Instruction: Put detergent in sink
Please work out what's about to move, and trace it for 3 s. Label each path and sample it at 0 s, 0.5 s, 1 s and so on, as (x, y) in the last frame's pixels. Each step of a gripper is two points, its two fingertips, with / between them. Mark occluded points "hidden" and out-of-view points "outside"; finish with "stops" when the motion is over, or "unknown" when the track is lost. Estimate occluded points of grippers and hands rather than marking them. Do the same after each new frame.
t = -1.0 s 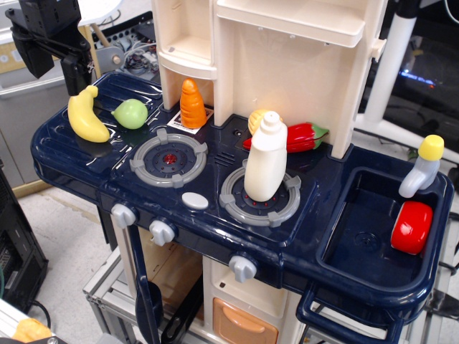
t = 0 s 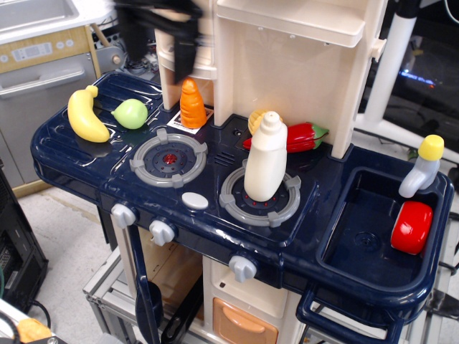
white detergent bottle: (266, 159) (266, 159) (253, 156) (265, 163) (265, 165) (336, 167) (375, 202)
black robot gripper: (136, 62)/(181, 80) (209, 92)/(261, 114) (223, 117)/(275, 137) (236, 141)/(287, 158) (246, 150)/(290, 164) (322, 155)/(367, 159) (364, 196)/(407, 193)

